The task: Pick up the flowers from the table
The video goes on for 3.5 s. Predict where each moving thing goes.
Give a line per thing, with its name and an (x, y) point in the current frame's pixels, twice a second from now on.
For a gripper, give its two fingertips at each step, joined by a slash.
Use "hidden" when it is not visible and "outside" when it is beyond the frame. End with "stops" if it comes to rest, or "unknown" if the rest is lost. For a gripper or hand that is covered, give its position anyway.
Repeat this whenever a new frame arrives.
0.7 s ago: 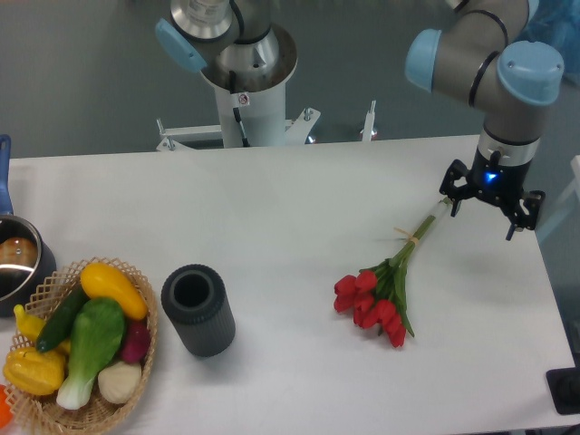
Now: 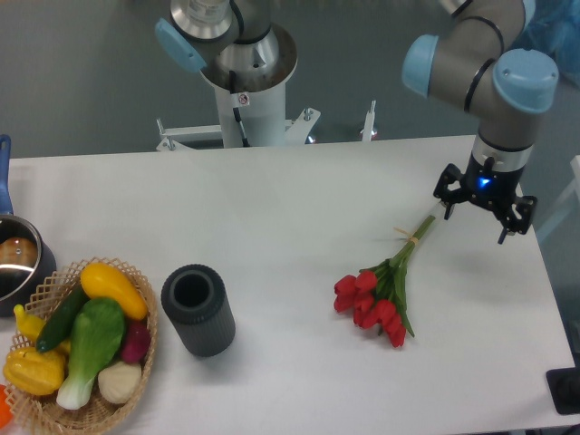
red tulip bouquet: (388, 281) (388, 281) (388, 281) (388, 281) (386, 281) (387, 282) (408, 284) (430, 284)
gripper: (501, 237)/(451, 216) (471, 245)/(426, 223) (446, 255)/(404, 231) (409, 270)/(368, 247) (402, 276)/(366, 255) (381, 276)/(381, 276) (410, 278)/(410, 278) (441, 275)/(441, 275)

